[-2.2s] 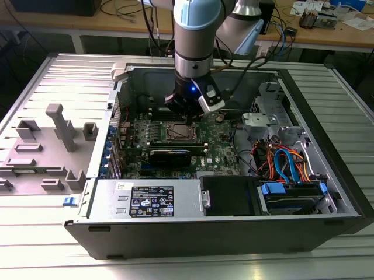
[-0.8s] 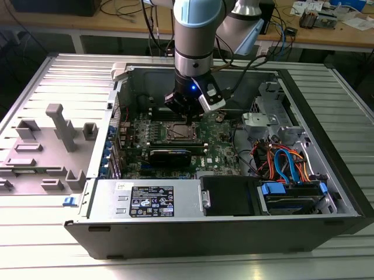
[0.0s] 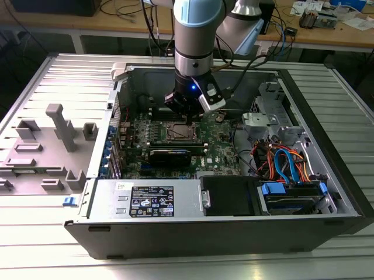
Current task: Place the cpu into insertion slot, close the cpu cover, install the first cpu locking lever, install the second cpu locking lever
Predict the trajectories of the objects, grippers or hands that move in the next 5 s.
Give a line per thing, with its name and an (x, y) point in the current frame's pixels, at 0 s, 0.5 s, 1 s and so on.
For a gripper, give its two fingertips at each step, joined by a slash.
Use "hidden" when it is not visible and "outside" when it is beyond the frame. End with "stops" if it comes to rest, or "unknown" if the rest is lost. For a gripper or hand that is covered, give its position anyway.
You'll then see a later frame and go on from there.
gripper: (189, 122)/(189, 122) (189, 124)/(189, 124) (189, 127)/(189, 127) (189, 125)/(189, 125) (190, 127)/(189, 127) (189, 132)/(189, 132) (187, 133)/(187, 133) (183, 135)/(183, 135) stops

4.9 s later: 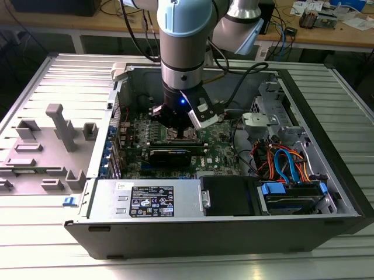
gripper: (181, 135)/(180, 135) (180, 135)/(180, 135) (178, 135)/(178, 135) (176, 135)/(176, 135) (176, 135)/(176, 135) (176, 135)/(176, 135) (176, 135)/(176, 135) (175, 135)/(175, 135) (173, 135)/(173, 135) stops

